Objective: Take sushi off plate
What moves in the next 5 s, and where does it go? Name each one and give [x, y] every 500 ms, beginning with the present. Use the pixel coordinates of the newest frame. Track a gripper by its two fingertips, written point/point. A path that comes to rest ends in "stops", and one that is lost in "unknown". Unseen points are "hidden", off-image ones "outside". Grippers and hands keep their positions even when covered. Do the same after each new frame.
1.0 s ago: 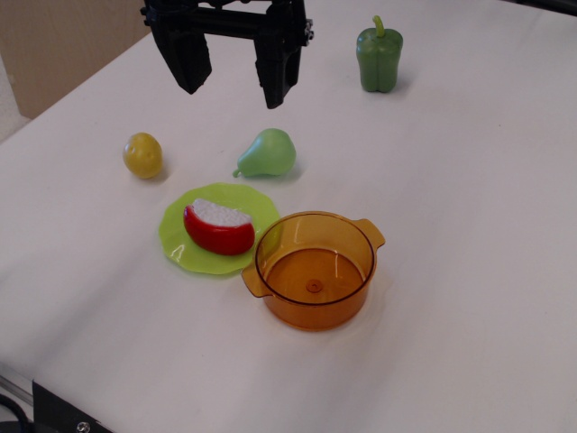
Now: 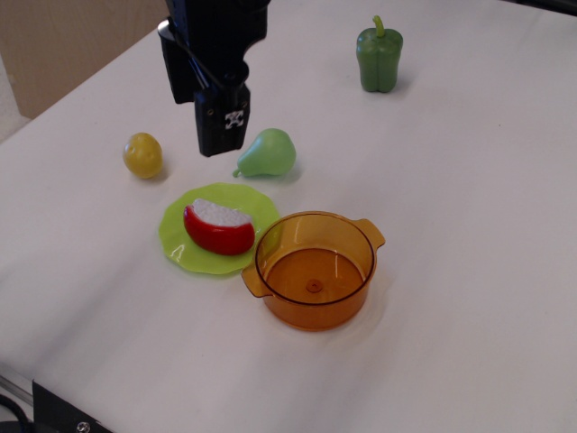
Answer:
red and white toy sushi: [219, 227] [219, 227] [219, 227] [219, 227] [223, 218] [214, 222] [227, 155] [303, 149] [379, 143] [396, 161] [401, 169]
black robot gripper: [185, 100]/[218, 152] [216, 141]/[199, 190] [231, 178]/[204, 225] [229, 192]/[201, 237] [225, 211]/[209, 240] [219, 215]/[204, 242] [234, 149]/[221, 177] [308, 141]/[296, 168] [383, 133]/[371, 160] [400, 142]/[385, 170] [406, 132]/[385, 164]

